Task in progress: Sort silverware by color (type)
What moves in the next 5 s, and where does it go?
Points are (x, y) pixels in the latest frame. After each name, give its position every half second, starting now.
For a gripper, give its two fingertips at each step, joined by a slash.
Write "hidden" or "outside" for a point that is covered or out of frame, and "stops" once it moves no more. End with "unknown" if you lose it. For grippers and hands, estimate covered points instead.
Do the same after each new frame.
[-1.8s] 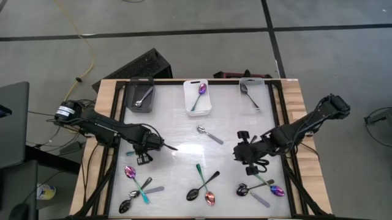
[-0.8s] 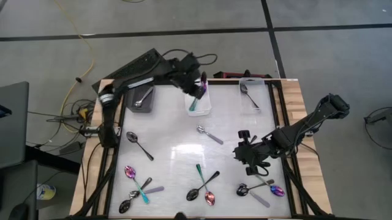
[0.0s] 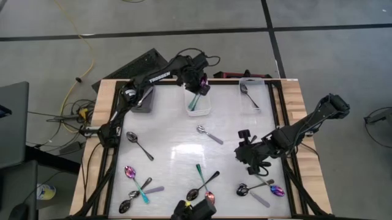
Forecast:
silver spoon: (209, 134) (209, 134) (209, 134) (209, 134) (209, 134) (209, 134) (209, 134) (209, 134) (209, 134) (208, 132) (203, 126)
robot's left gripper: (197, 94)/(198, 94) (196, 93)/(199, 94) (198, 82)/(201, 85) (180, 95)/(182, 100) (176, 119)/(176, 124) (171, 116)/(172, 121) (159, 97)/(162, 99) (164, 104)/(167, 107) (163, 101)/(166, 104) (167, 108)/(169, 111) (179, 119)/(179, 123)
robot's right gripper: (236, 157)/(235, 152) (236, 157)/(235, 152) (236, 157)/(234, 152) (227, 158)/(226, 152) (206, 134)/(207, 129) (202, 130)/(206, 123) (203, 129)/(206, 121) (206, 131)/(209, 124) (206, 136)/(209, 129) (208, 135)/(209, 134) (196, 120)/(196, 119)

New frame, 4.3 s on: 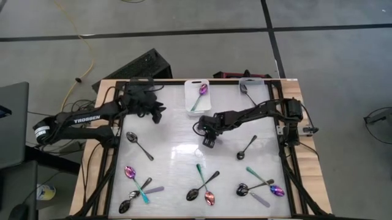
silver spoon: (209, 134) (205, 129) (201, 123) (197, 118) (194, 115) (183, 107) (164, 101) (144, 95) (138, 94) stops
robot's left gripper: (164, 104)/(167, 108) (175, 117)/(176, 120) (183, 118)/(184, 121) (190, 111)/(192, 114) (190, 110)/(190, 111) (178, 95)/(178, 95) (143, 79)/(143, 79) (138, 86)/(138, 86) (137, 83)/(139, 86) (152, 84)/(155, 87) (168, 130)/(167, 135)
robot's right gripper: (208, 138)/(210, 134) (202, 124)/(202, 122) (192, 117)/(193, 116) (193, 117)/(194, 115) (193, 117)/(194, 115) (198, 123)/(201, 114) (201, 125)/(204, 116) (203, 131)/(205, 122) (203, 131)/(206, 122) (203, 151)/(203, 142) (209, 175)/(204, 166)

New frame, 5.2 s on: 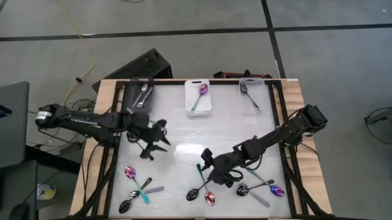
black spoon: (254, 188) (254, 188) (254, 188) (254, 188) (254, 188) (254, 188) (254, 188) (254, 188) (249, 176) (241, 159) (246, 109)
silver spoon: (254, 195) (254, 195) (254, 195) (254, 195) (254, 195) (254, 195) (254, 195) (254, 195) (252, 193) (249, 190) (247, 189)
robot's left gripper: (171, 145)/(168, 150) (168, 148)/(166, 153) (153, 148)/(152, 153) (154, 146)/(152, 151) (154, 147)/(152, 152) (158, 147)/(156, 152) (160, 147)/(158, 152) stops
robot's right gripper: (207, 178)/(200, 170) (201, 183)/(195, 176) (200, 182)/(194, 176) (204, 186)/(198, 179) (220, 190)/(215, 180) (251, 197)/(249, 188) (257, 192)/(255, 185) (257, 191)/(254, 185) (251, 184)/(251, 183) (236, 167)/(237, 166) (244, 102)/(245, 102)

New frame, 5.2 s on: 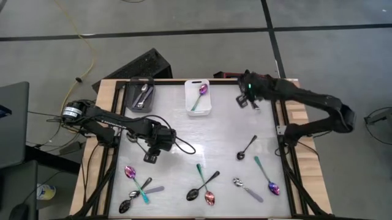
black spoon: (250, 87) (253, 94) (251, 95) stops
robot's left gripper: (162, 148)/(160, 153) (163, 148)/(161, 153) (163, 148)/(161, 153) (161, 148)/(160, 153) (165, 151)/(164, 156) (166, 150)/(164, 155) (168, 151)/(166, 155) (171, 151)/(168, 155) (173, 151)/(170, 155) stops
robot's right gripper: (246, 92)/(246, 92) (251, 92)/(252, 92) (252, 97)/(254, 96) (251, 98)/(254, 97) (245, 141)/(246, 138) (247, 151)/(247, 148) (245, 168)/(247, 165) (242, 191)/(244, 188) (243, 189)/(245, 187) (245, 190)/(247, 187) (248, 187)/(250, 184)

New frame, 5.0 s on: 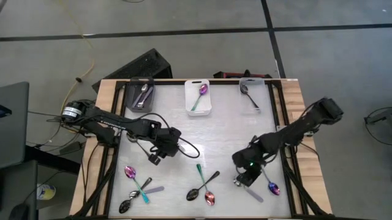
silver spoon: (247, 189) (247, 189) (247, 189) (247, 189) (247, 189) (247, 189) hidden hidden hidden (239, 164) (221, 143)
robot's left gripper: (175, 151)/(171, 155) (175, 151)/(171, 155) (175, 151)/(172, 155) (176, 151)/(172, 155) (175, 151)/(172, 155) (173, 150)/(170, 155) (173, 150)/(170, 155) (173, 150)/(170, 155) (172, 149)/(169, 154) (173, 141)/(170, 146) (187, 134)/(186, 140)
robot's right gripper: (248, 187)/(250, 184) (243, 175)/(245, 172) (241, 177)/(247, 170) (238, 187)/(244, 179) (238, 189)/(244, 180) (238, 189)/(244, 181) (244, 192)/(249, 183) (243, 188)/(247, 184) (245, 180)/(246, 179) (234, 158)/(234, 158) (207, 134)/(207, 134)

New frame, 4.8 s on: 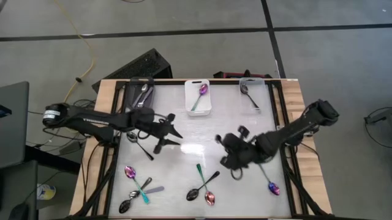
silver spoon: (228, 147) (211, 137) (195, 127) (191, 124) (188, 124) (168, 110) (145, 93) (145, 95) stops
robot's left gripper: (183, 138)/(181, 144) (189, 132)/(189, 137) (193, 128)/(193, 133) (192, 126)/(193, 131) (191, 127)/(191, 128) (160, 97)/(160, 97) (140, 92)/(140, 92) (137, 96)/(138, 98) (135, 93)/(139, 97) (166, 100)/(169, 106) (180, 127)/(180, 134)
robot's right gripper: (222, 142)/(222, 142) (191, 129)/(191, 129) (186, 128)/(186, 127) (185, 122)/(186, 121) (185, 122)/(186, 121) (196, 123)/(198, 117) (202, 142)/(203, 135) (202, 143)/(204, 138) (202, 143)/(204, 138) (204, 148)/(205, 143) (205, 168)/(207, 162)

